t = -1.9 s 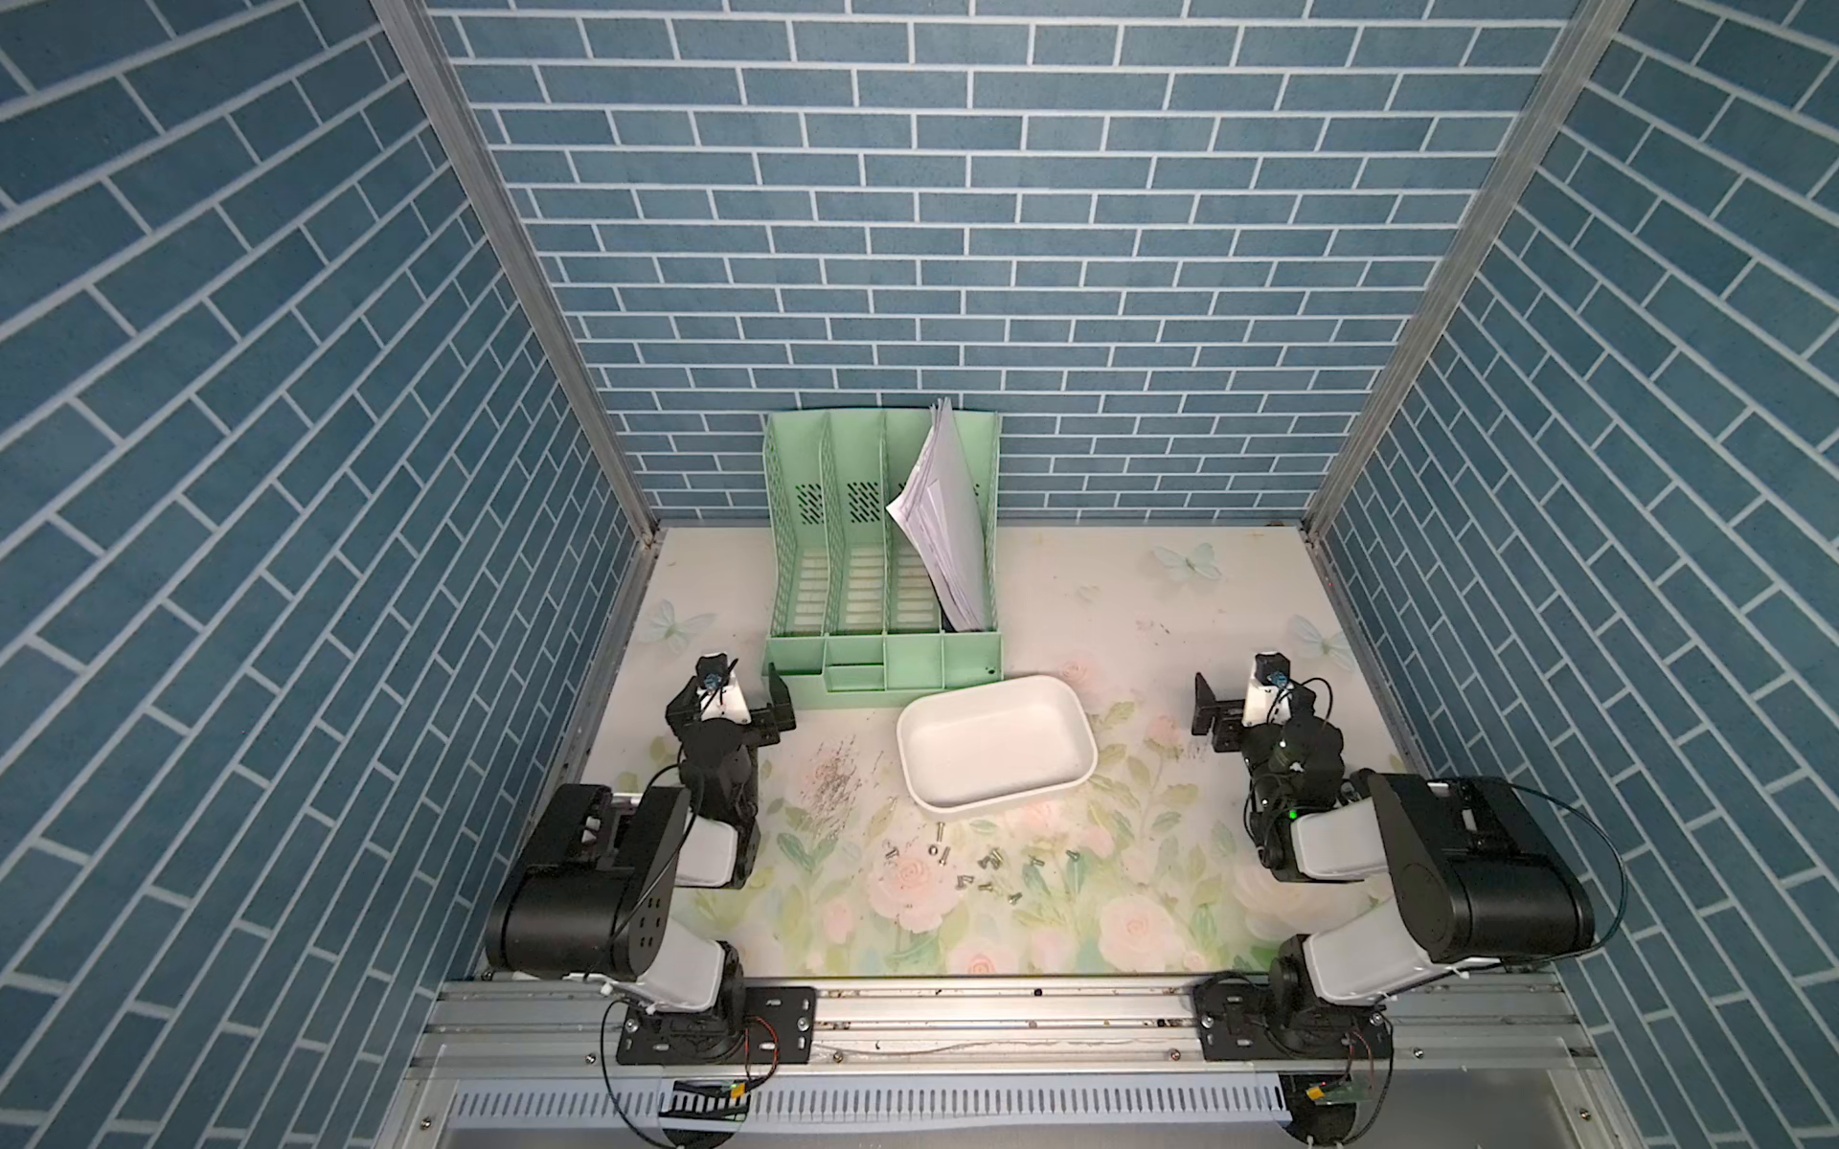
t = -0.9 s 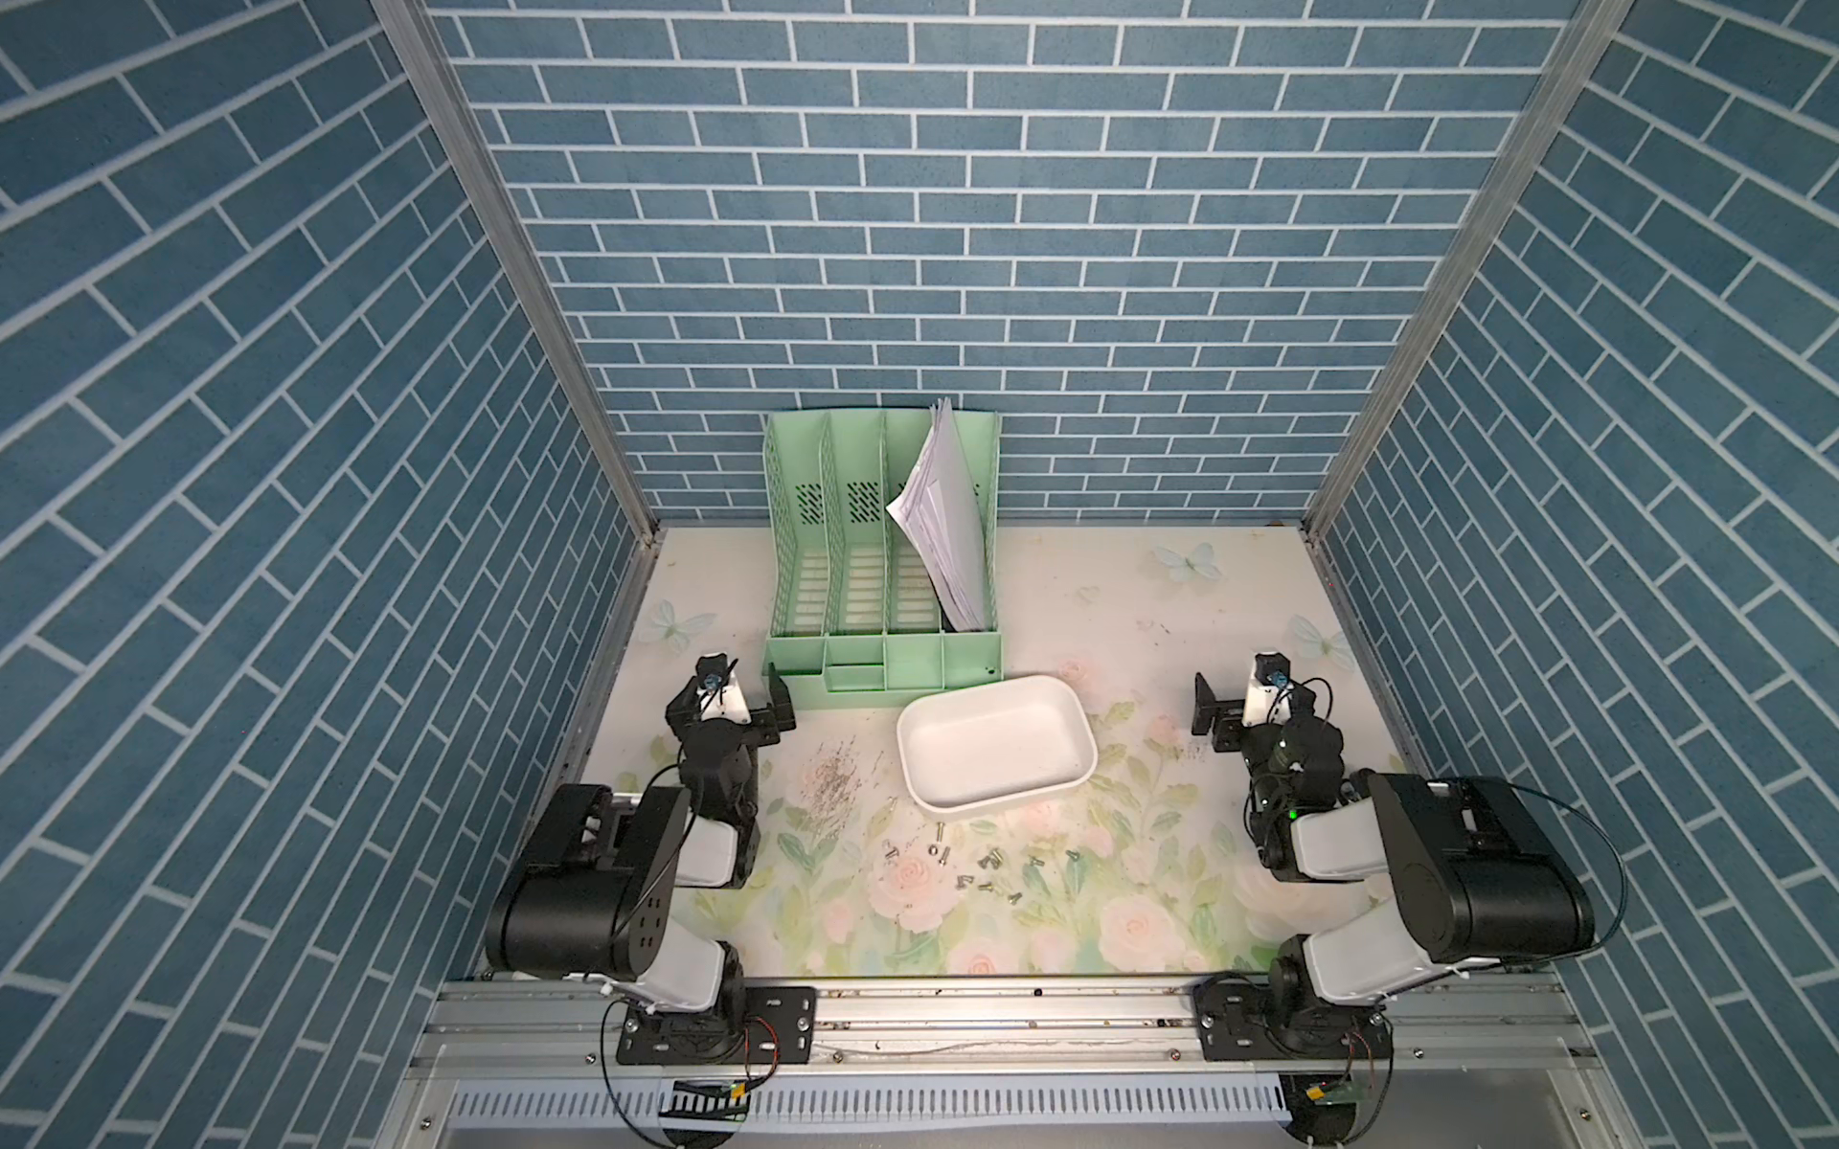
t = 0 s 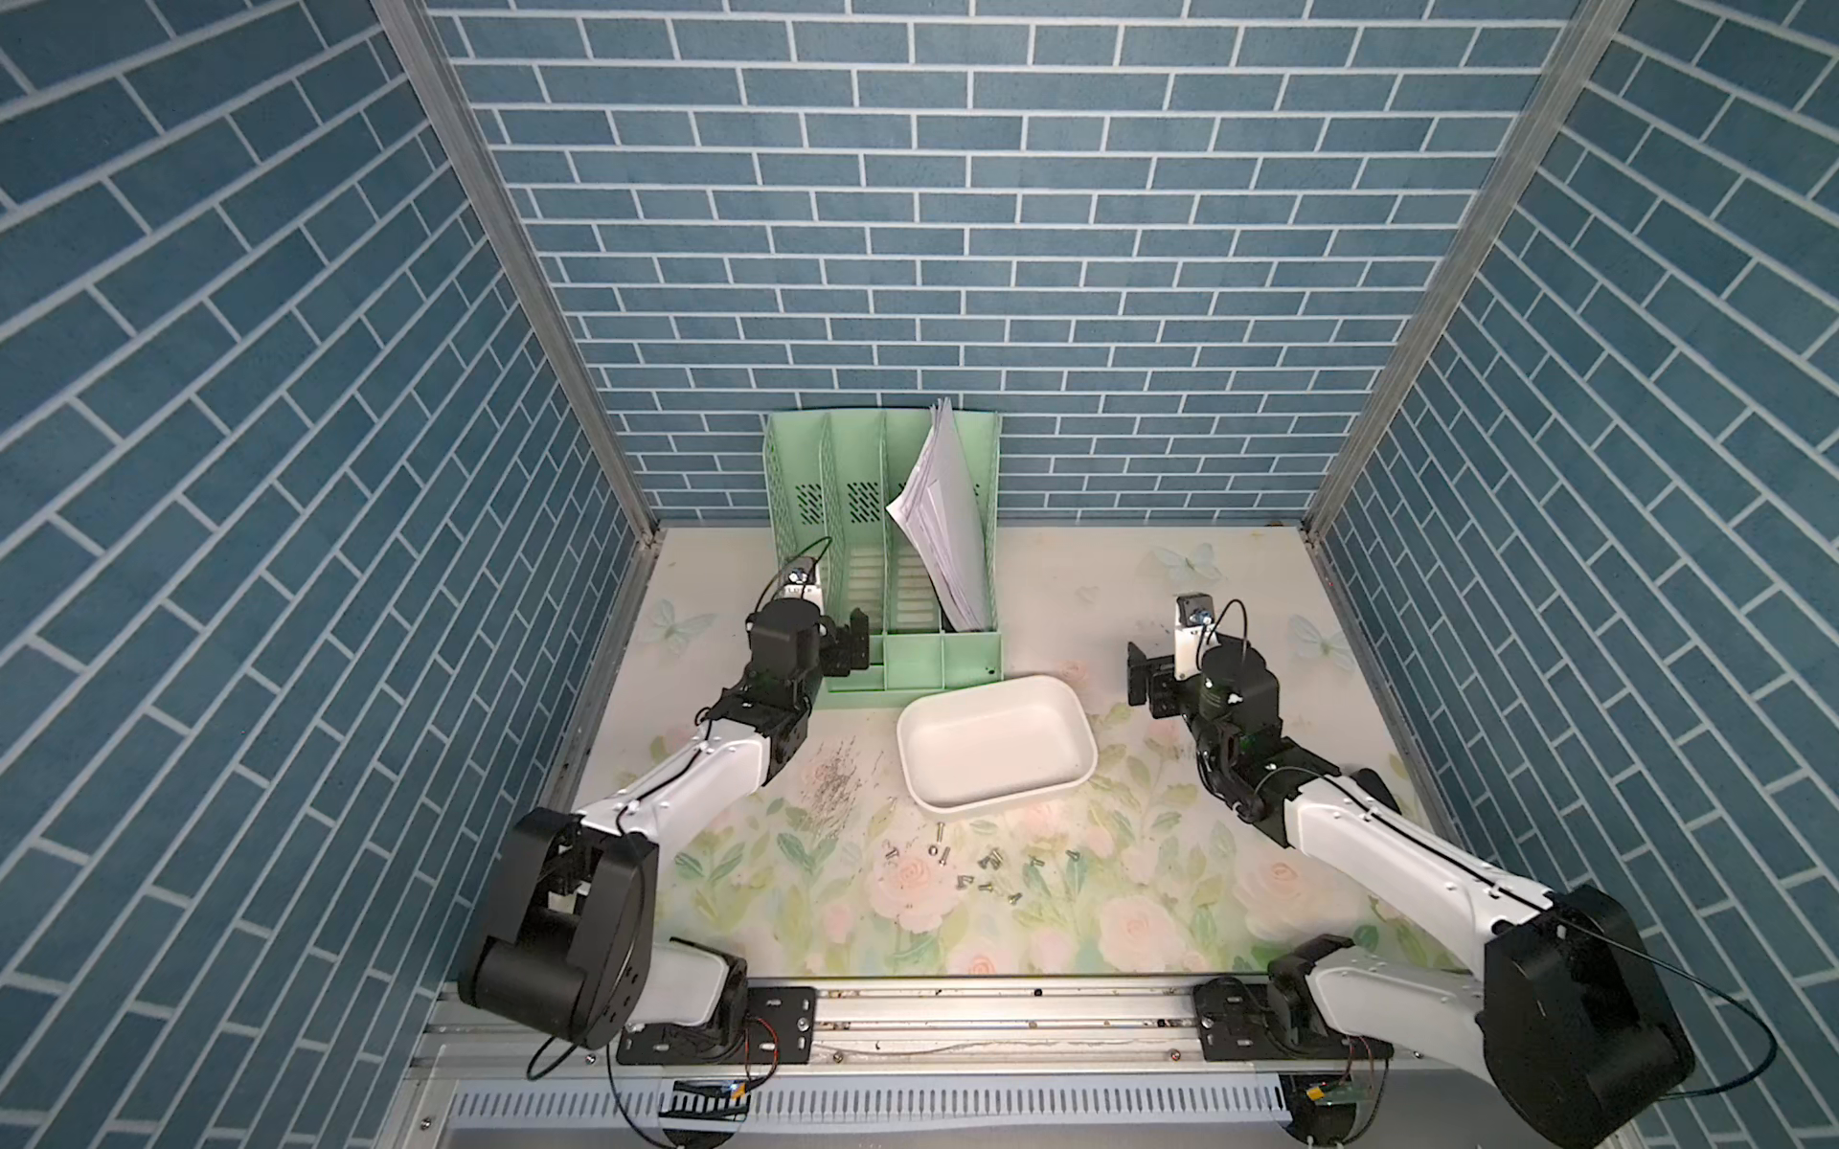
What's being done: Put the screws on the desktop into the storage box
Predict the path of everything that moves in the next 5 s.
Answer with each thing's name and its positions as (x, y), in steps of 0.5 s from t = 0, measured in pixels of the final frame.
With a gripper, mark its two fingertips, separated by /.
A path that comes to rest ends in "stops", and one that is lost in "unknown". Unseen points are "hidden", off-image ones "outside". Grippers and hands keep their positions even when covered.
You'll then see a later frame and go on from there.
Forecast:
robot's left gripper: (785, 610)/(857, 612) (826, 658)/(900, 665) (845, 719)/(917, 724) (853, 769)/(924, 775) (866, 796)/(936, 807) (876, 794)/(943, 806) (884, 795)/(949, 809) (887, 797)/(951, 811) (883, 797)/(948, 811) (870, 803)/(938, 815) (868, 802)/(936, 813)
robot's right gripper: (1130, 646)/(1204, 635) (1073, 735)/(1137, 715) (1044, 806)/(1095, 786) (1055, 850)/(1091, 835) (1067, 867)/(1096, 854) (1068, 865)/(1091, 854) (1065, 859)/(1079, 852) (1068, 859)/(1078, 855) (1067, 830)/(1076, 826) (1037, 765)/(1046, 760) (1011, 742)/(1040, 728)

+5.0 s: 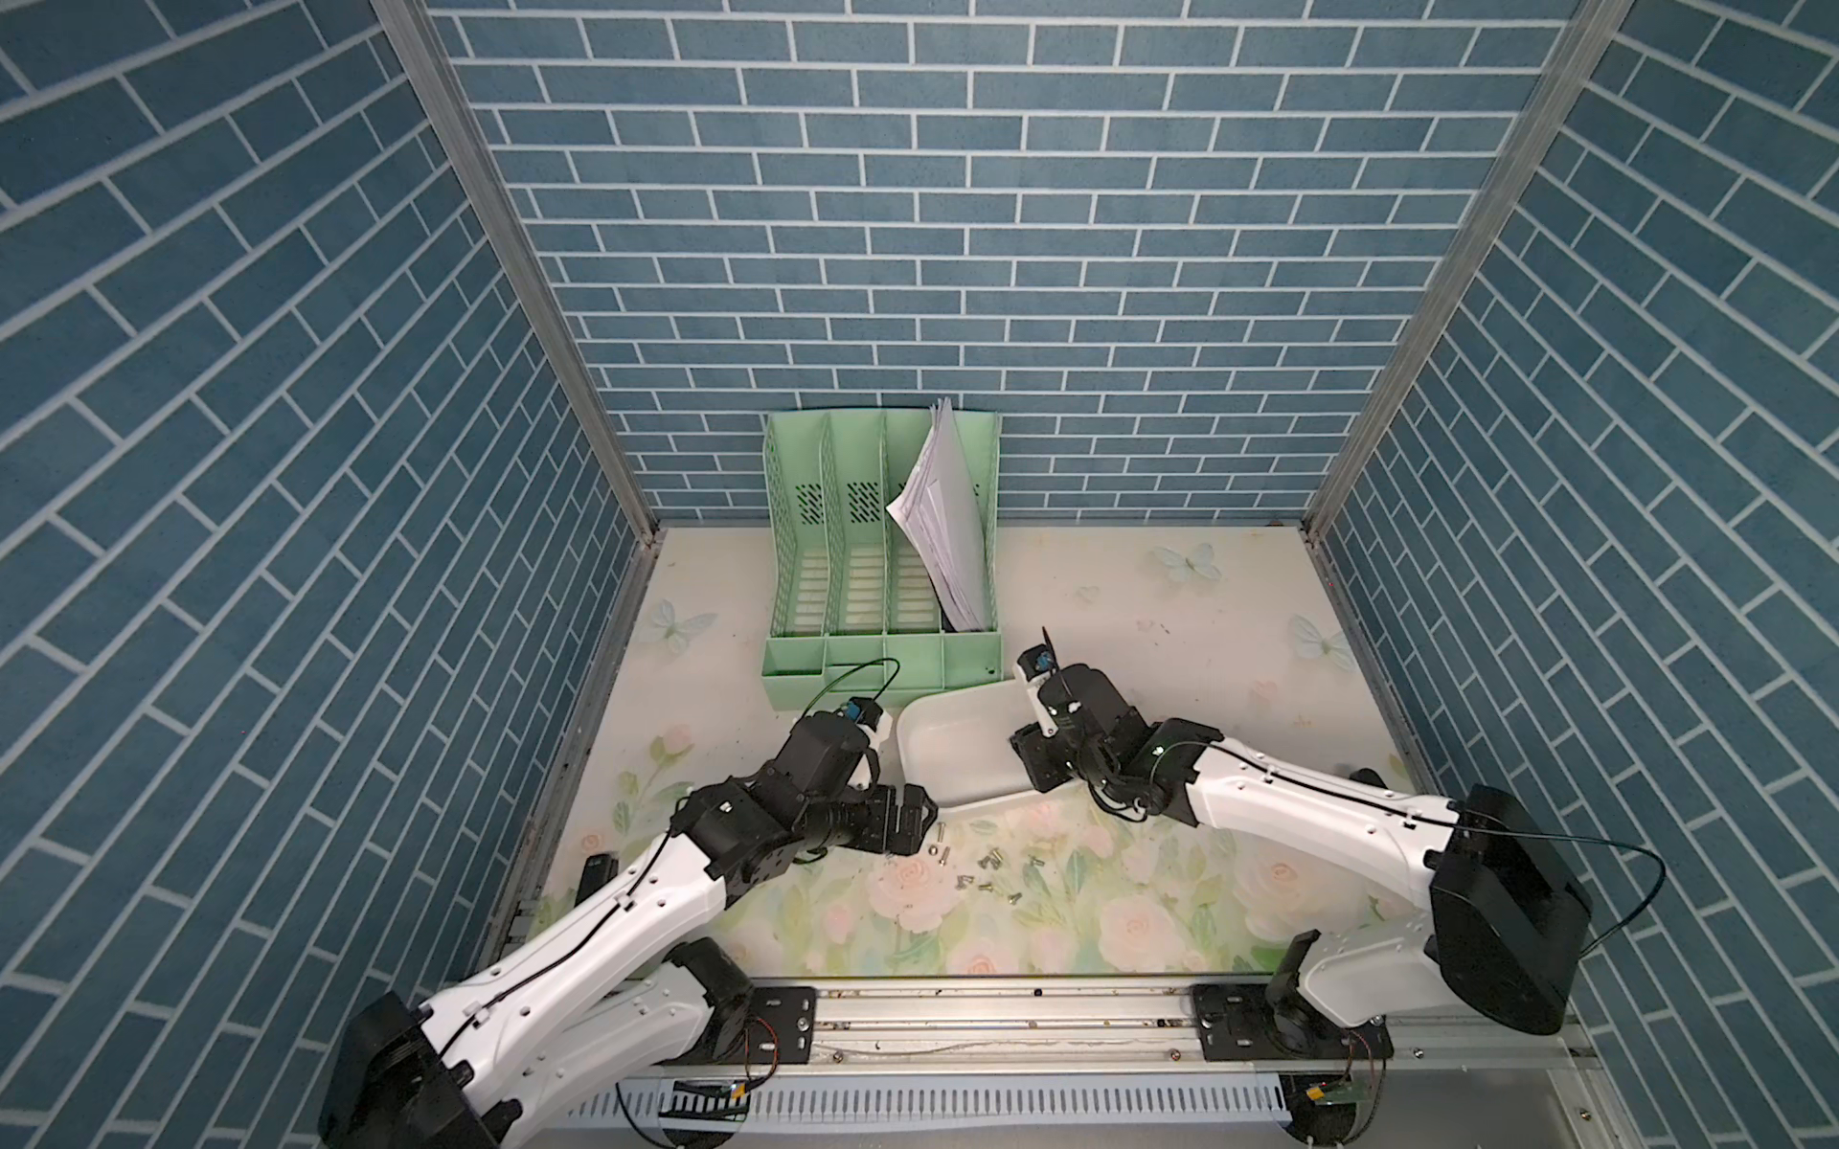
robot's left gripper: (868, 802)/(936, 813) (849, 802)/(922, 809) (838, 819)/(906, 826) (856, 822)/(908, 829) (868, 838)/(913, 844) stops
robot's right gripper: (1011, 742)/(1040, 728) (1007, 764)/(1065, 726) (1041, 793)/(1095, 749) (1050, 807)/(1104, 764) (1053, 812)/(1107, 768) stops

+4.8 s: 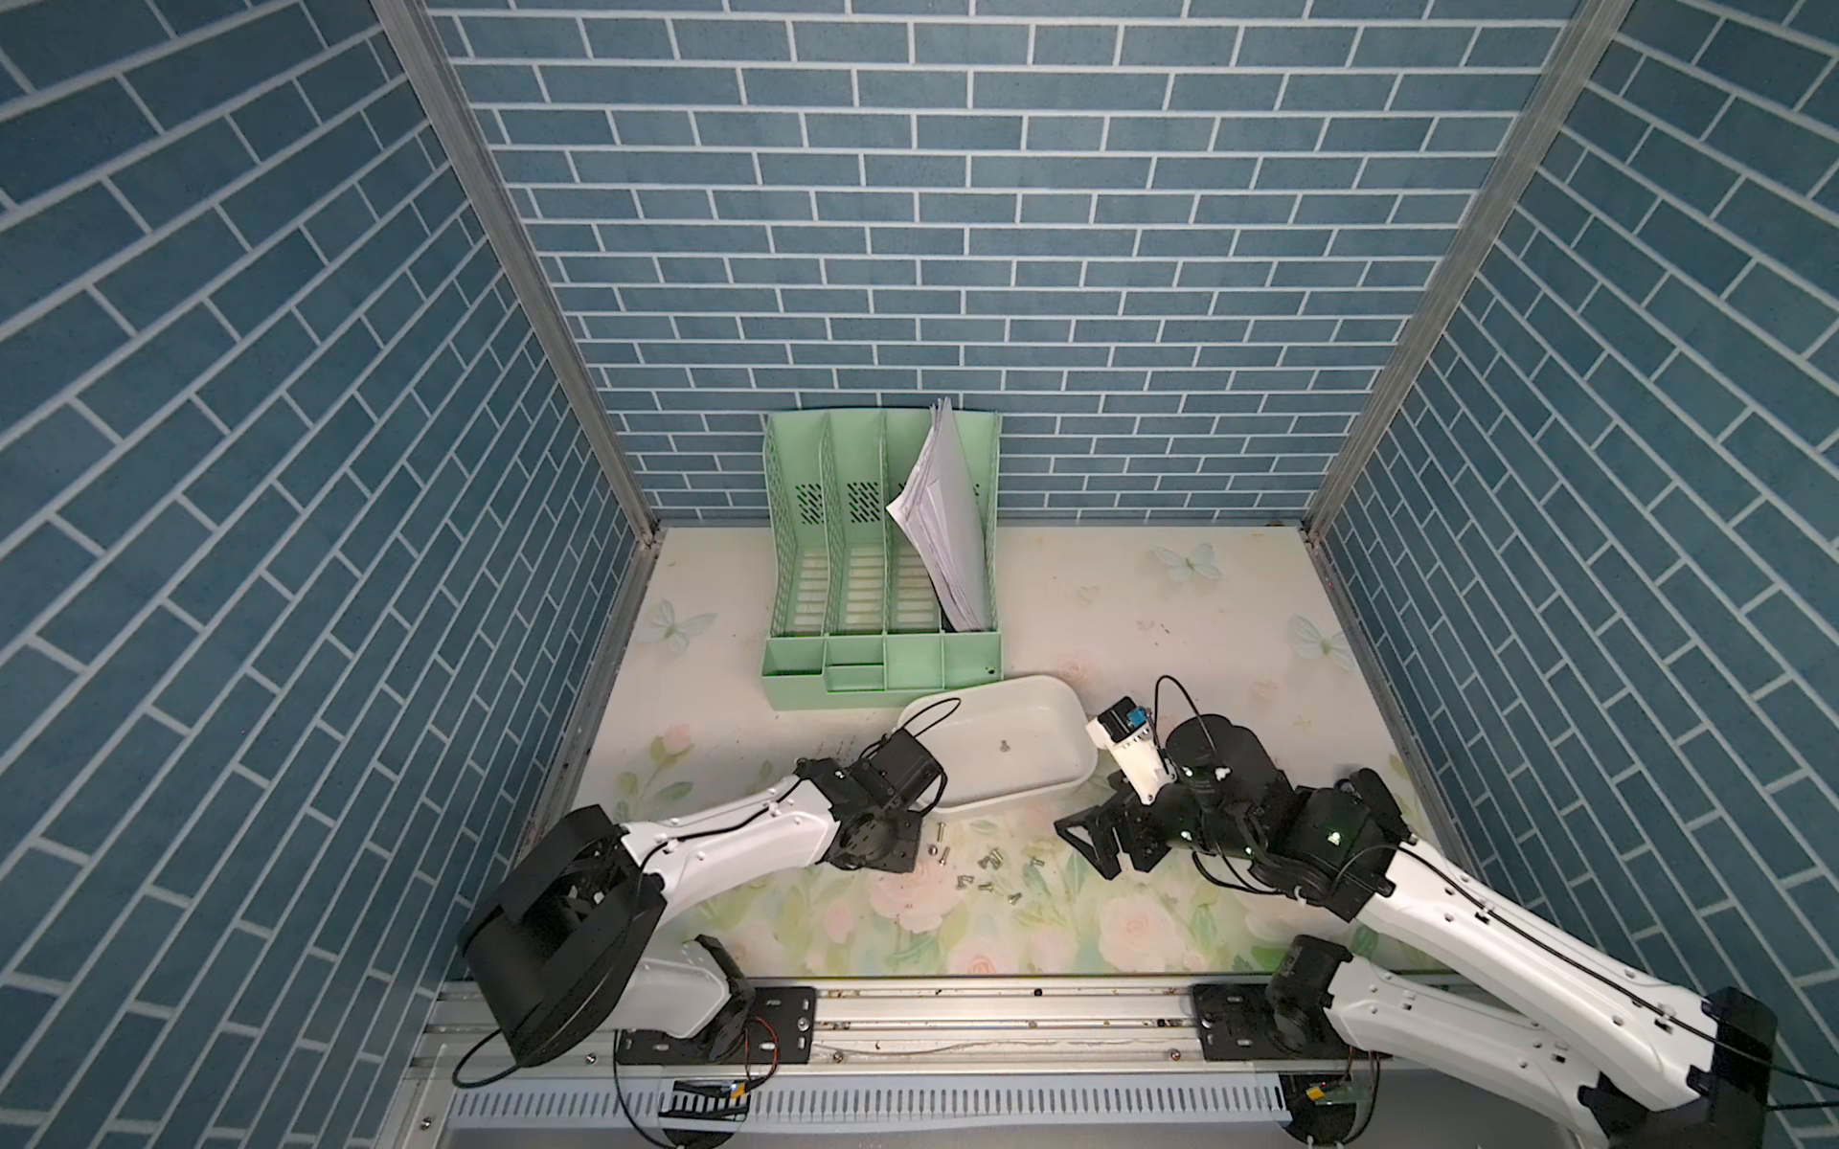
small metal screw: (940, 830) (940, 830) (940, 830) hidden hidden hidden (945, 755) stops
robot's left gripper: (879, 845)/(902, 849) (889, 838)/(907, 842) (895, 838)/(900, 840) (908, 799)/(913, 800) (936, 773)/(947, 775) (916, 756)/(971, 766) (900, 755)/(971, 772) (889, 787)/(956, 803) (881, 800)/(948, 815) stops
robot's right gripper: (1058, 826)/(1109, 782) (1061, 825)/(1113, 780) (1062, 827)/(1114, 783) (1062, 827)/(1114, 782) (1062, 824)/(1115, 780) (1064, 824)/(1119, 784) (1056, 847)/(1110, 809) (1042, 858)/(1083, 826) (1034, 870)/(1062, 846) (1028, 867)/(1047, 849) (1028, 867)/(1045, 852)

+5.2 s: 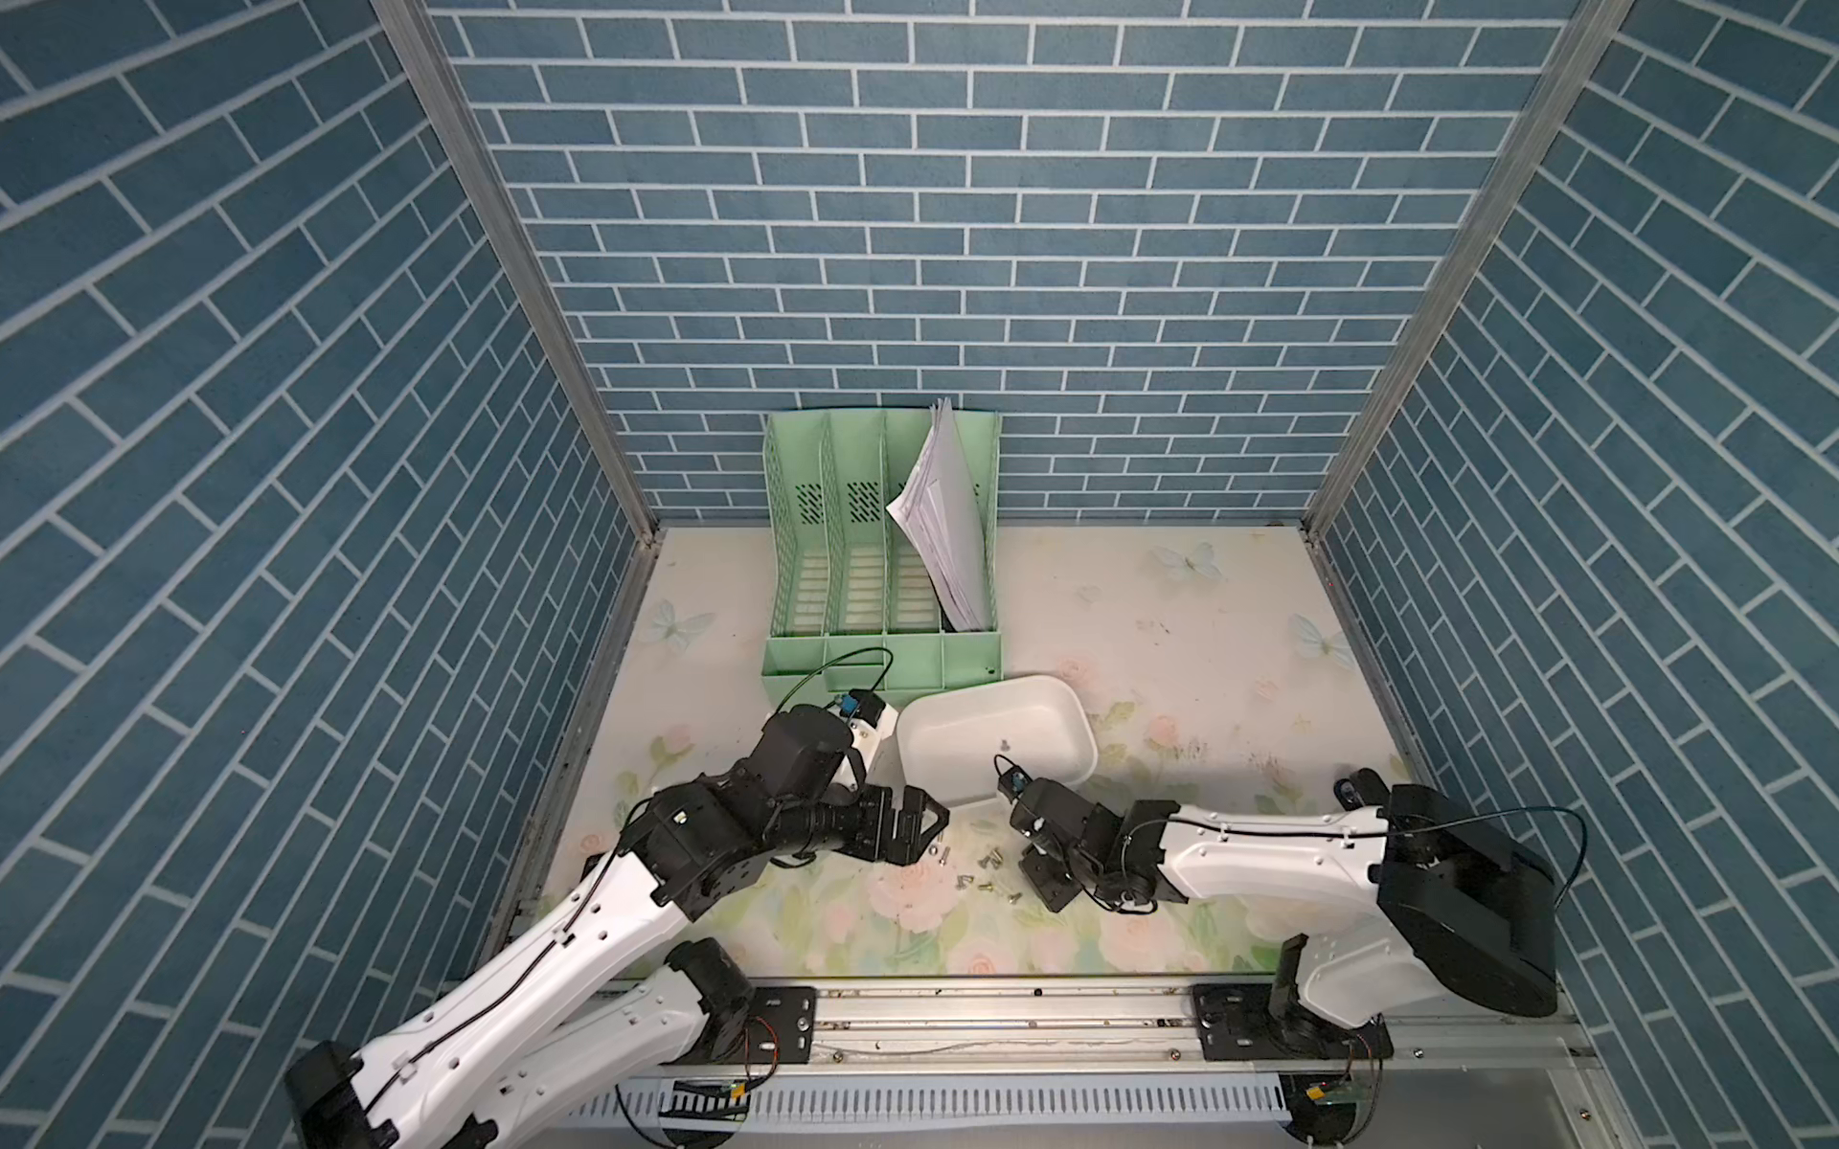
robot's left gripper: (880, 803)/(947, 818) (881, 803)/(948, 818) (885, 800)/(952, 816) (885, 801)/(952, 817) (883, 799)/(950, 815) (882, 801)/(950, 816) (871, 802)/(942, 815) (864, 815)/(936, 827) (895, 832)/(954, 847) (909, 837)/(947, 847) (919, 841)/(943, 848)
robot's right gripper: (1029, 866)/(1042, 854) (1032, 863)/(1039, 856) (1046, 846)/(1054, 840) (1055, 789)/(1063, 784) (1027, 747)/(1035, 742) (1018, 735)/(1043, 720) (1032, 752)/(1067, 727) (1051, 817)/(1100, 780) (1058, 839)/(1108, 797) stops

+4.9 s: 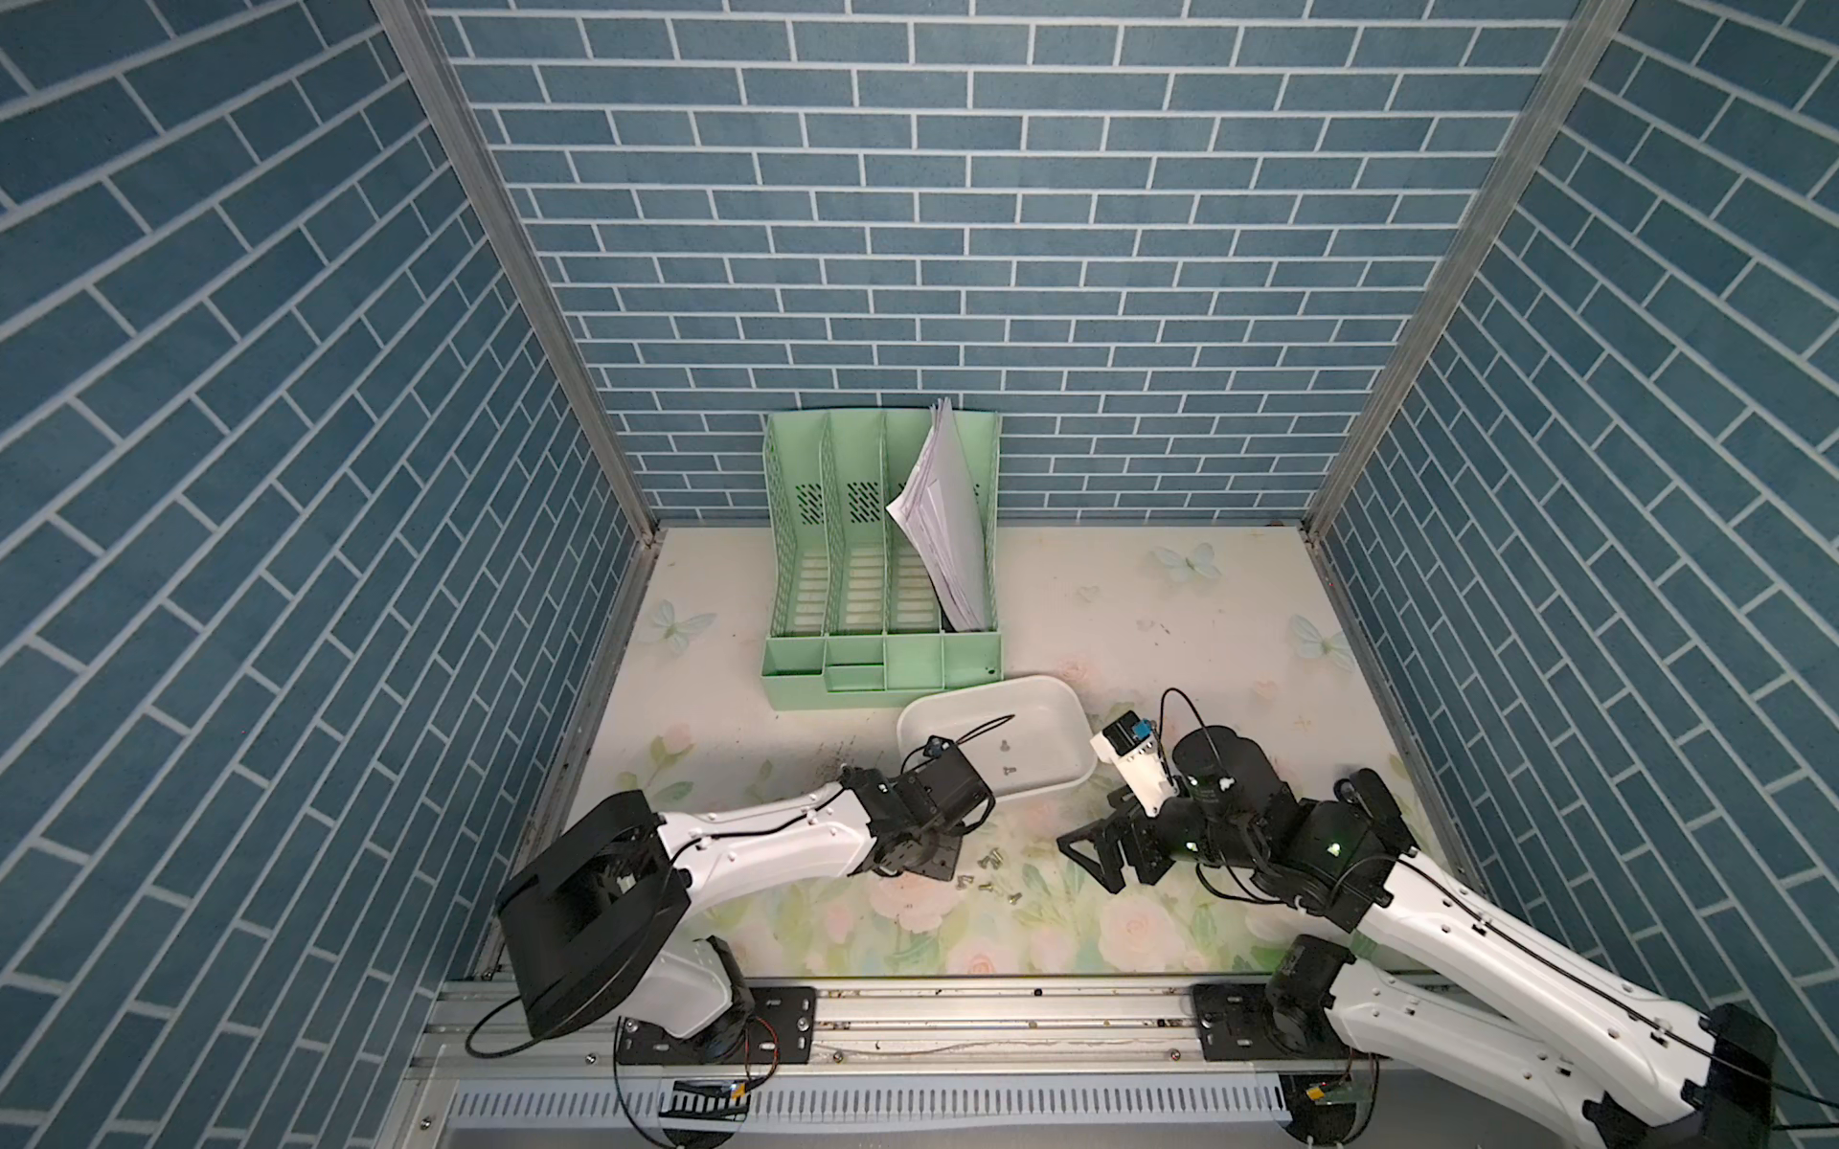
robot's left gripper: (918, 842)/(942, 849) (922, 846)/(939, 851) (926, 848)/(936, 851) (927, 848)/(934, 850) (957, 803)/(964, 804) (941, 777)/(962, 782) (925, 776)/(959, 784) (883, 792)/(954, 809) (883, 814)/(948, 832) stops
robot's right gripper: (1060, 843)/(1108, 801) (1060, 843)/(1109, 800) (1061, 845)/(1109, 802) (1061, 845)/(1109, 802) (1059, 842)/(1107, 799) (1058, 843)/(1107, 802) (1047, 859)/(1097, 817) (1020, 892)/(1064, 844) (1002, 901)/(1032, 864) (1003, 908)/(1022, 882) (1005, 908)/(1018, 890)

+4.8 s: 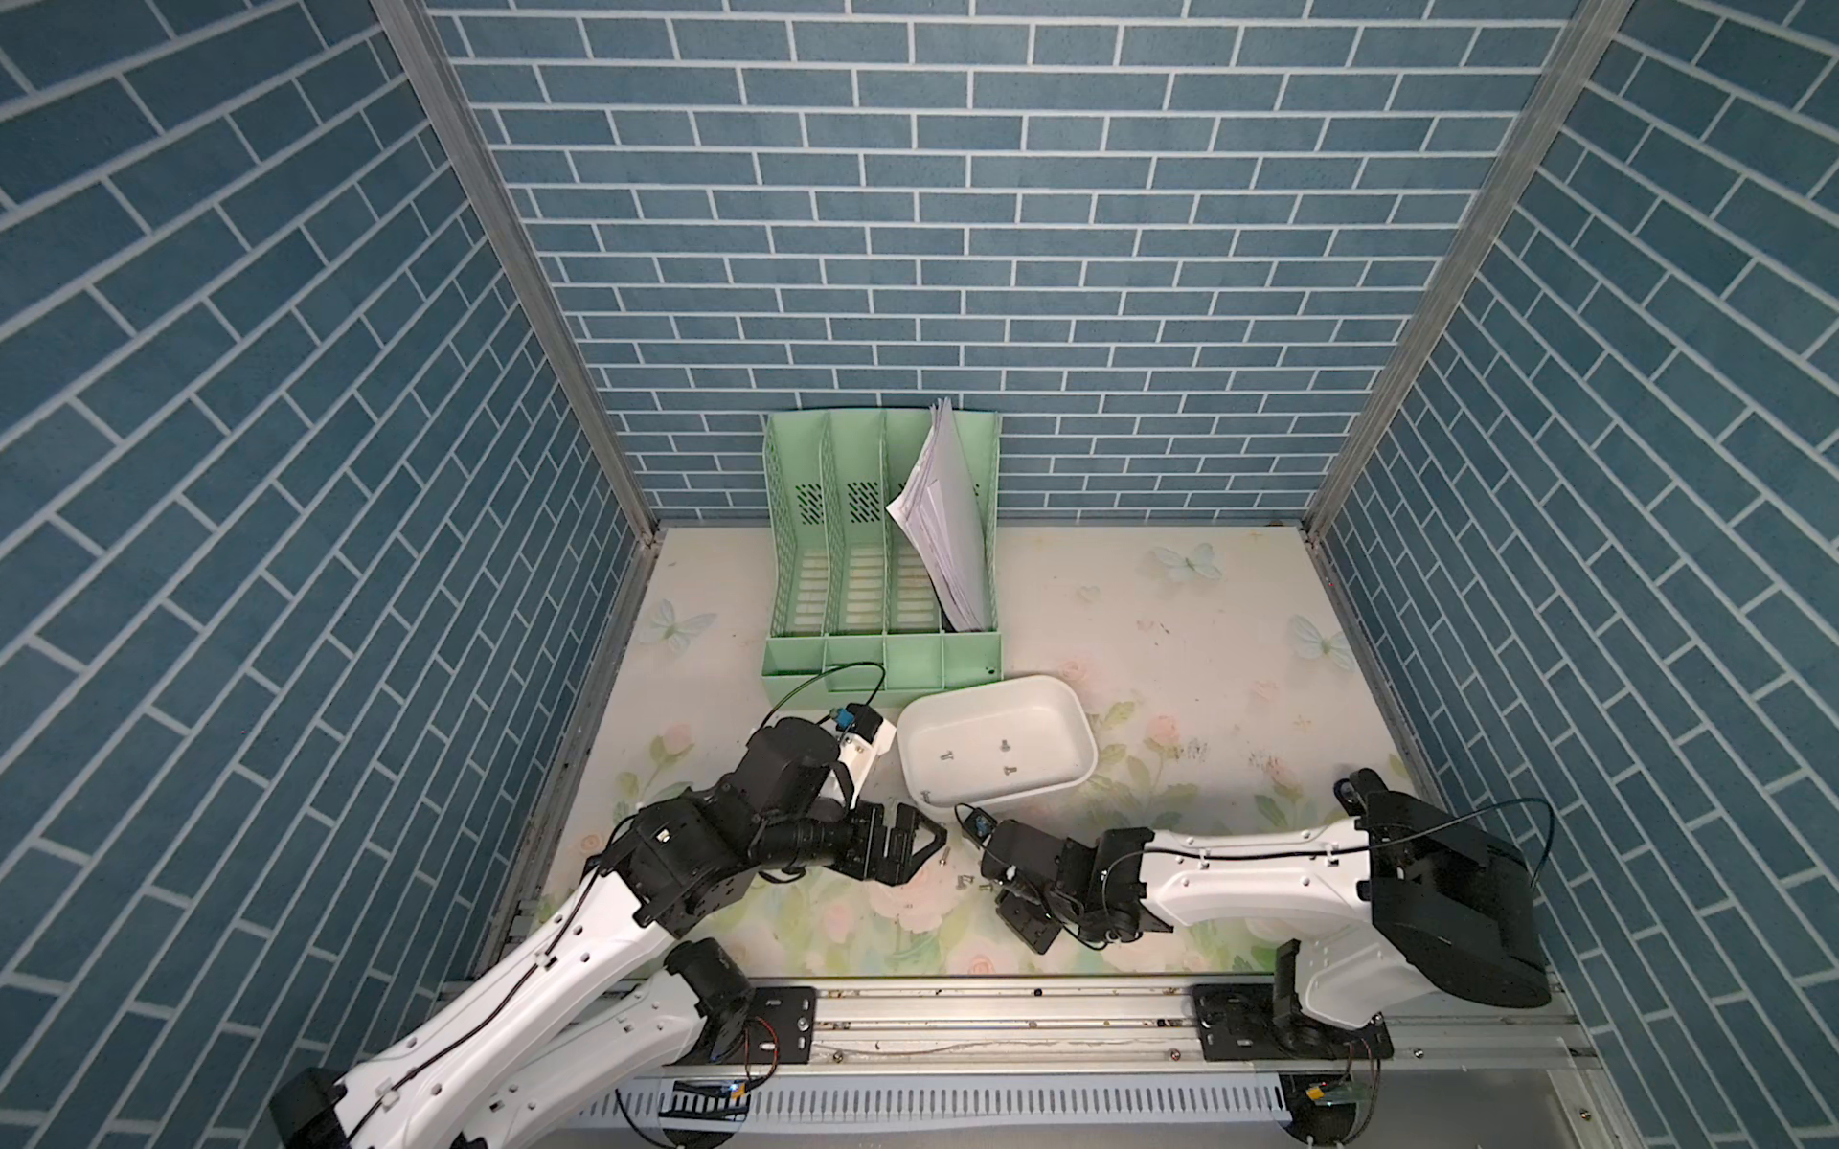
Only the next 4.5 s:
robot's left gripper: (881, 819)/(945, 837) (882, 818)/(946, 836) (881, 818)/(945, 835) (884, 818)/(947, 834) (882, 822)/(946, 838) (881, 822)/(946, 837) (881, 815)/(943, 826) (899, 833)/(956, 846) (926, 847)/(960, 858) (936, 857)/(957, 863)
robot's right gripper: (1004, 908)/(1020, 887) (1006, 906)/(1017, 892) (1009, 893)/(1019, 881) (1014, 832)/(1026, 821) (1001, 763)/(1024, 743) (1003, 773)/(1043, 735) (1040, 839)/(1085, 792) (1050, 846)/(1096, 802) stops

